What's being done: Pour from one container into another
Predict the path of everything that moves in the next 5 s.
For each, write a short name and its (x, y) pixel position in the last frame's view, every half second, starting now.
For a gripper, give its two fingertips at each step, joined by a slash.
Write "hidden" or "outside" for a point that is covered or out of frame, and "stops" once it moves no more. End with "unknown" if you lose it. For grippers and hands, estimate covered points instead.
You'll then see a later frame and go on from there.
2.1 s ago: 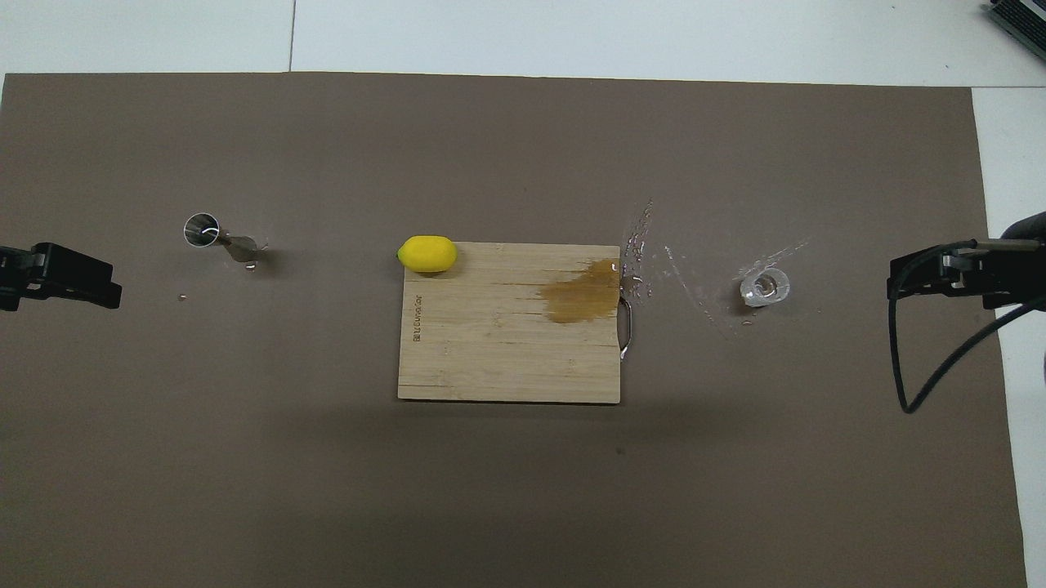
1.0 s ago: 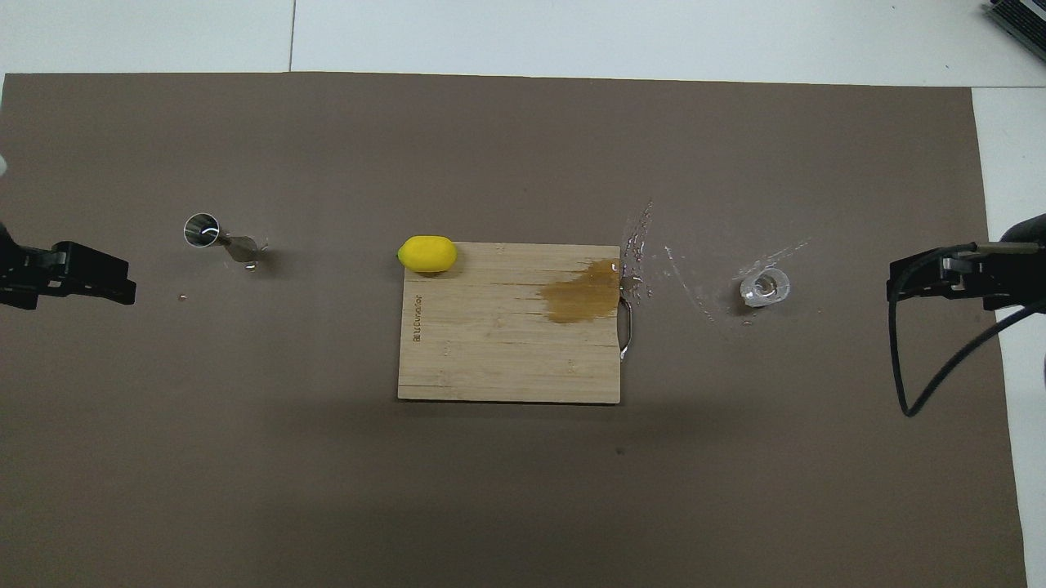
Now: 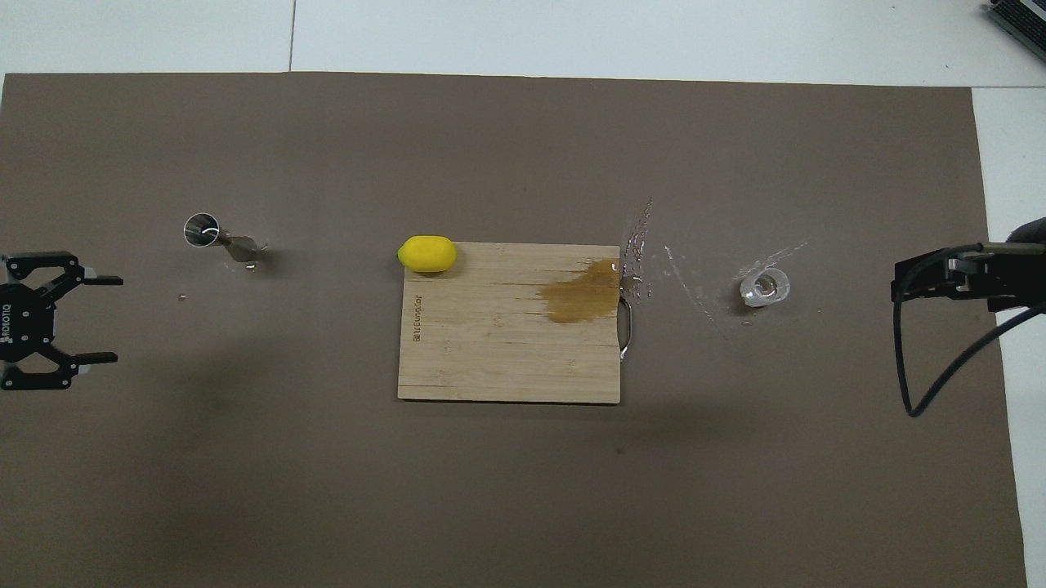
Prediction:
steel jigger: (222, 238) (222, 238) (222, 238) (222, 238) (222, 238) (222, 238) (222, 238) (222, 238) (238, 230) (270, 212) (381, 219)
robot's left gripper: (117, 281)/(113, 352) (119, 262)/(154, 318) (147, 248)/(186, 287) (163, 230)/(205, 265) (180, 222)/(221, 257) (180, 221)/(219, 251) (185, 219)/(224, 247) (192, 219)/(220, 239) (194, 219)/(219, 237) (224, 196)/(247, 217) (364, 188)/(382, 219)
robot's right gripper: (990, 299)/(899, 291) (987, 304)/(897, 295) (985, 311)/(895, 303) (983, 314)/(893, 306) stops

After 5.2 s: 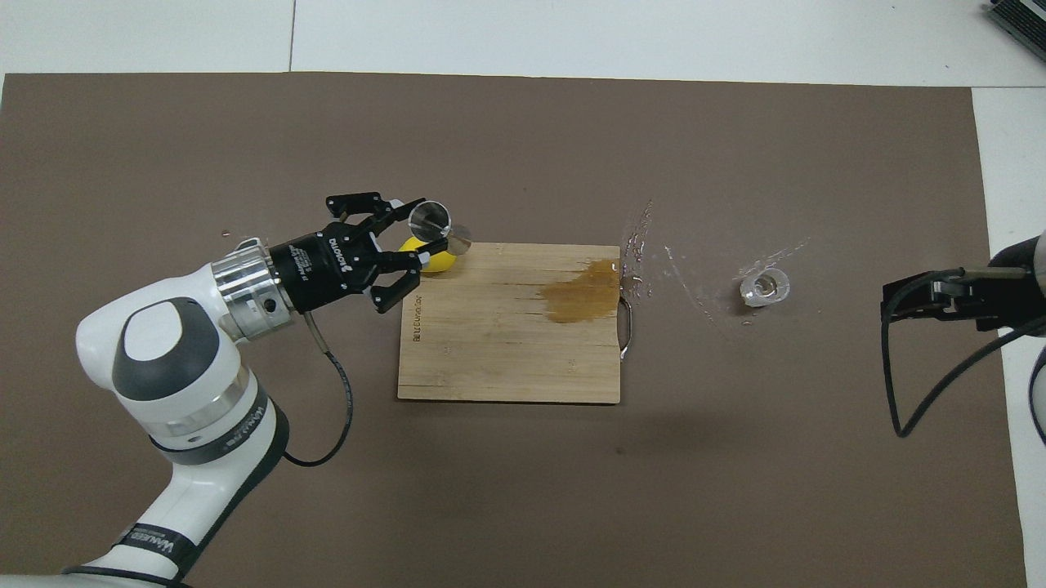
steel jigger: (438, 227) (547, 286) (573, 287) (582, 293) (587, 301) stops
small clear glass: (763, 287) (763, 287) (763, 287) (763, 287) (763, 287) (763, 287) (763, 287) (763, 287) (763, 289) (741, 277) (714, 265)
robot's left gripper: (425, 202)/(443, 236) (543, 269)/(559, 303) (570, 265)/(585, 297) (579, 274)/(592, 306) (584, 281)/(597, 314) (580, 282)/(594, 315) (570, 273)/(594, 332) (576, 270)/(600, 330) (535, 205)/(568, 272) (387, 103)/(417, 182) (262, 59)/(278, 146)
robot's right gripper: (978, 319)/(889, 311) (974, 321)/(890, 297) (934, 329)/(877, 272) (881, 315)/(855, 246) (842, 317)/(839, 253) (819, 324)/(824, 265) (783, 325)/(789, 272) (760, 316)/(767, 264) (750, 312)/(756, 269) (751, 300)/(756, 271) (696, 279)/(701, 248)

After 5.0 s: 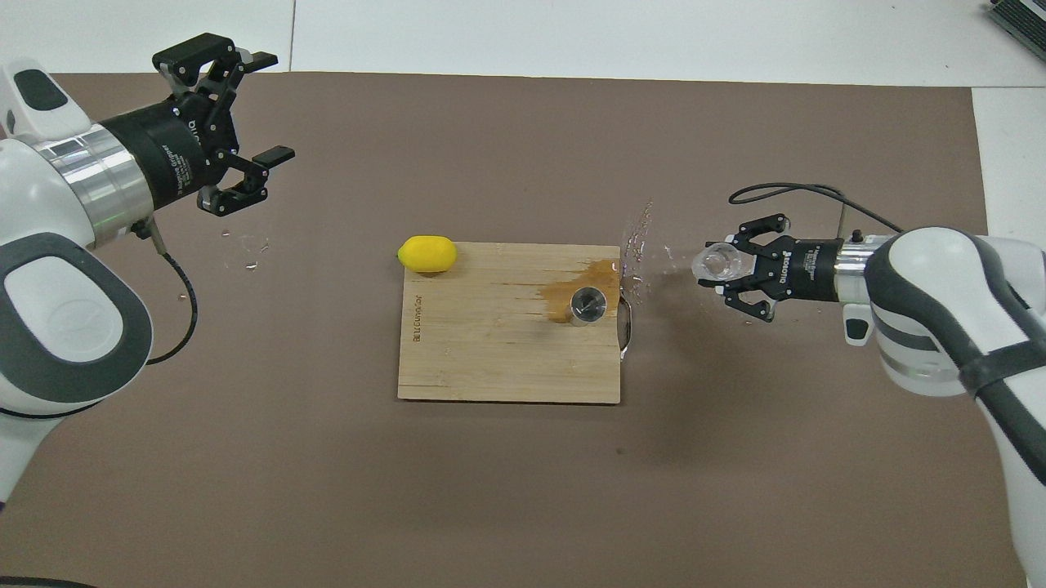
small clear glass: (717, 265) (652, 269) (642, 267) (634, 275) (625, 287) (625, 290) (617, 292) (609, 296) (609, 295) (603, 291) (618, 283)
robot's left gripper: (265, 57)/(284, 144) (252, 146)/(216, 210) (237, 254)/(161, 276) (168, 286)/(83, 296) (130, 286)/(37, 289) (131, 293)/(39, 288) (104, 292)/(13, 287) (124, 291)/(32, 287) (116, 289)/(24, 288) (114, 291)/(21, 291) (113, 301)/(20, 300)
robot's right gripper: (701, 279)/(707, 248) (641, 287)/(645, 254) (630, 284)/(632, 250) (630, 290)/(629, 256) (628, 300)/(621, 266) (636, 298)/(625, 265) (633, 295)/(619, 264) (628, 298)/(609, 269) (632, 295)/(613, 266) (616, 298)/(601, 266) (627, 292)/(617, 258)

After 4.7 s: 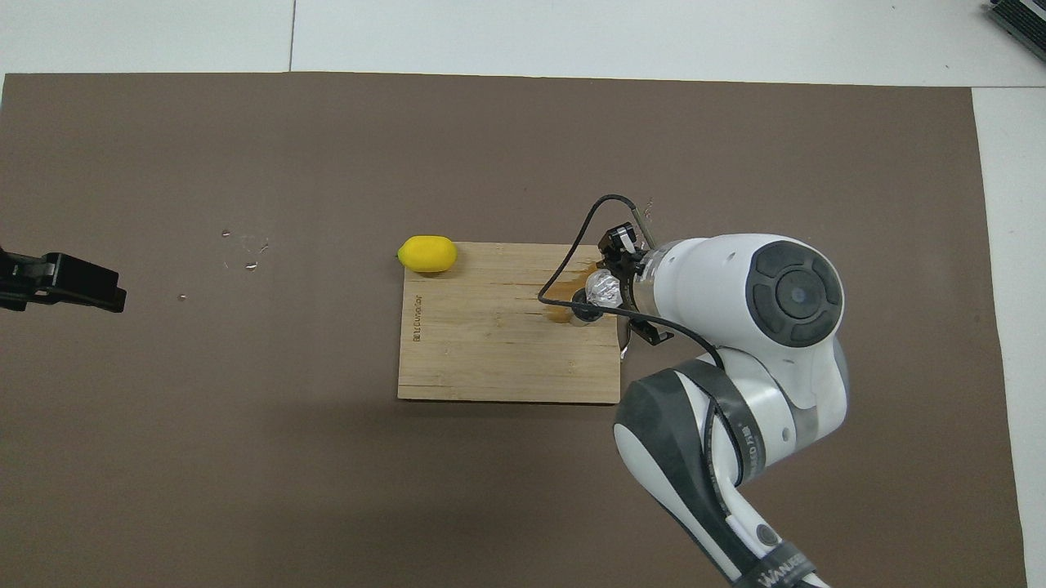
small clear glass: (606, 289) (625, 279) (685, 269) (744, 282) (776, 300) stops
robot's right gripper: (619, 296)/(606, 263) (632, 291)/(625, 256) (677, 285)/(678, 251) (729, 298)/(731, 266) (764, 316)/(764, 286) (769, 325)/(769, 279) (805, 321)/(804, 263) (836, 336)/(812, 280) (852, 325)/(792, 299) (938, 279)/(856, 261) (979, 284)/(888, 265)

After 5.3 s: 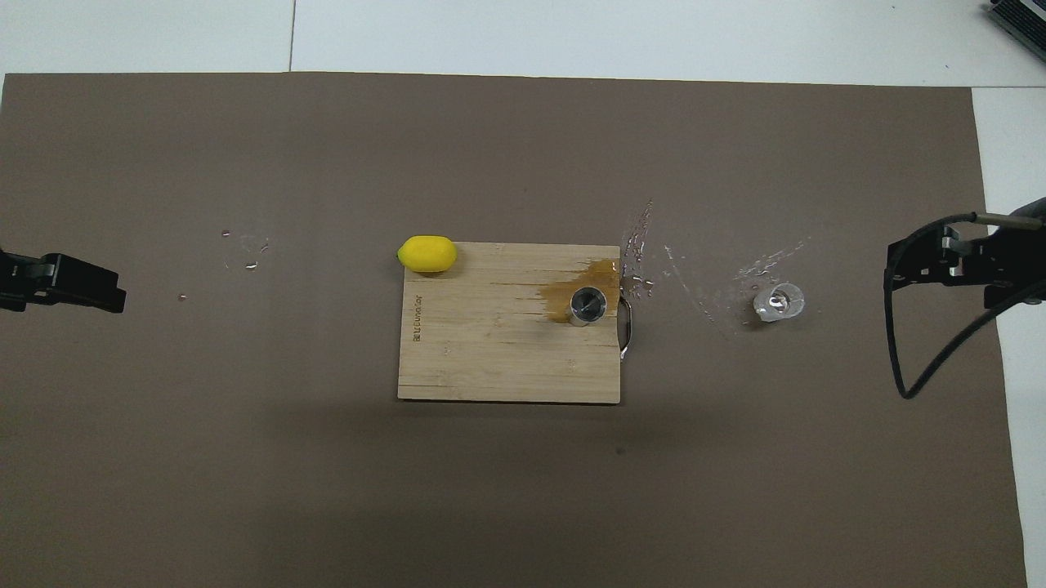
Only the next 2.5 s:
robot's right gripper: (987, 296)/(893, 279) (969, 300)/(878, 289) (968, 294)/(877, 283) (968, 286)/(877, 274) stops

